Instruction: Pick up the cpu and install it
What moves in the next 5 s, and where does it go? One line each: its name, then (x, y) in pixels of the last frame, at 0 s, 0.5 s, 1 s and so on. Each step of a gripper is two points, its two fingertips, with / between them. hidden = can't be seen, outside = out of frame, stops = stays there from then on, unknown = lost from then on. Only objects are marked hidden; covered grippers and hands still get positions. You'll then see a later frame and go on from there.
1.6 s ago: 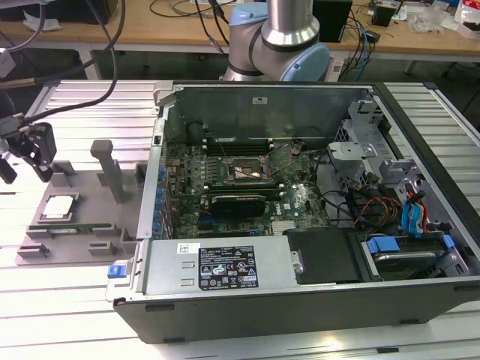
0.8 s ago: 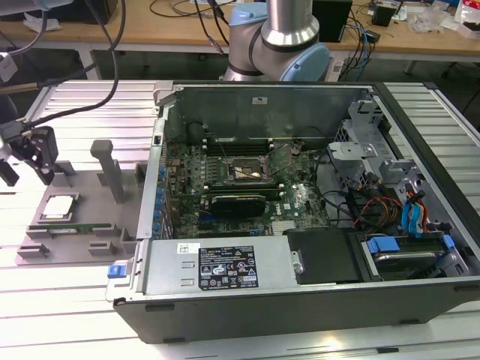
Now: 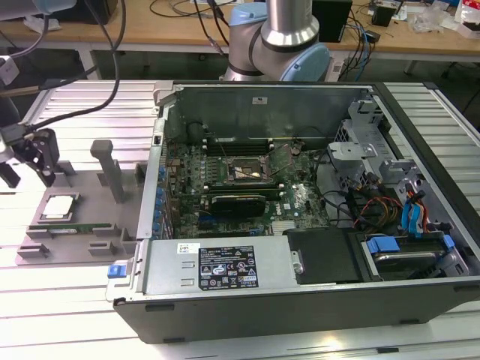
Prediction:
gripper: (56, 199)/(25, 201) (57, 201)/(26, 202) (58, 202)/(27, 203) (59, 203)/(28, 204) (59, 204)/(29, 205) (60, 204)/(29, 206) (60, 205)/(30, 207) (61, 206)/(30, 208) (62, 207)/(32, 209) (64, 210)/(34, 211) (67, 213)/(37, 214)

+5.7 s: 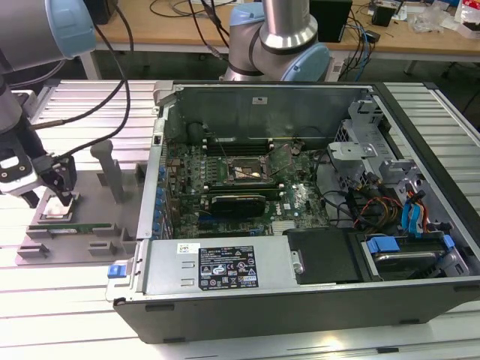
gripper: (73, 216)/(44, 219) (75, 218)/(46, 220) (77, 217)/(49, 220) stops

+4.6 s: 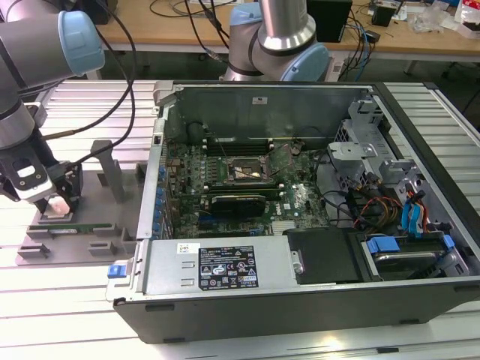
square silver CPU: (58, 206) (55, 203) (52, 200) (49, 196) (46, 193) (43, 190) (39, 185) (37, 182) (35, 179) (33, 175) (30, 172)
gripper: (79, 221)/(54, 223) (76, 217)/(51, 220) (73, 213)/(48, 216) (72, 210)/(46, 213) (69, 207)/(43, 210) (67, 203)/(40, 206) (65, 200)/(37, 203) (62, 197)/(35, 200) (60, 193)/(32, 196) (58, 190)/(30, 193) (56, 188)/(28, 191)

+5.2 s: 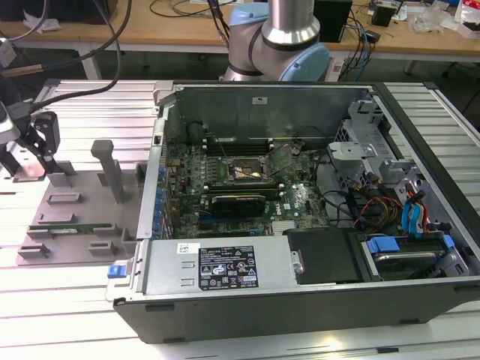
square silver CPU: (29, 171) (27, 167) (24, 164) (22, 161) (19, 157) (16, 153) (14, 148) (11, 144) (8, 139) (5, 134) (3, 128)
gripper: (56, 187)/(27, 190) (54, 184)/(24, 187) (52, 181)/(22, 183) (50, 178)/(20, 181) (48, 175)/(17, 178) (46, 172)/(15, 175) (43, 168)/(12, 171) (40, 164)/(8, 167) (37, 159)/(5, 162) (34, 154)/(1, 157) (31, 150)/outside

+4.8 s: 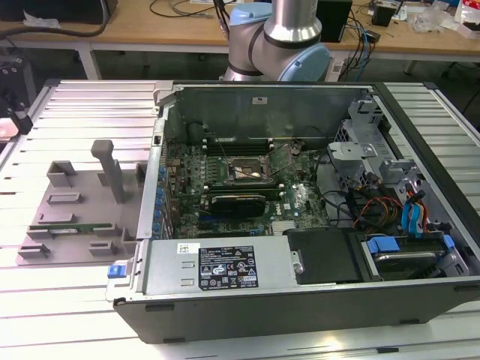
square silver CPU: (3, 130) (3, 125) (2, 119) (2, 114) (4, 110) (11, 110) (19, 110) (29, 110) (41, 110) (52, 110) (60, 110)
gripper: (32, 151)/outside (29, 148)/outside (27, 145)/outside (23, 136)/outside (36, 135)/(1, 137) (44, 134)/(9, 137) (53, 134)/(18, 137) (62, 134)/(27, 137) (71, 134)/(37, 137) (81, 133)/(47, 136) (87, 133)/(53, 136)

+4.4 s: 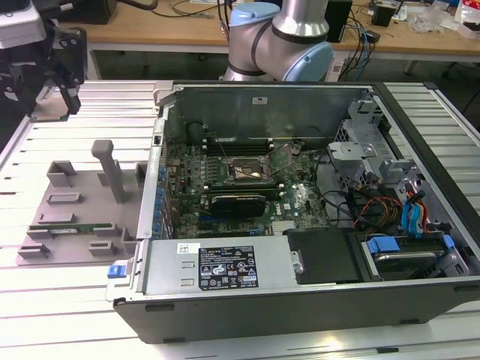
square silver CPU: (50, 110) (58, 110) (66, 110) (74, 110) (82, 111) (92, 111) (100, 111) (107, 111) (115, 111) (123, 111) (132, 111)
gripper: (80, 134)/(45, 136) (86, 133)/(52, 136) (92, 133)/(59, 136) (103, 133)/(69, 136) (110, 133)/(77, 136) (118, 133)/(85, 136) (125, 133)/(91, 136) (133, 133)/(100, 136) (139, 133)/(107, 136) (148, 133)/(115, 136) (155, 133)/(122, 136)

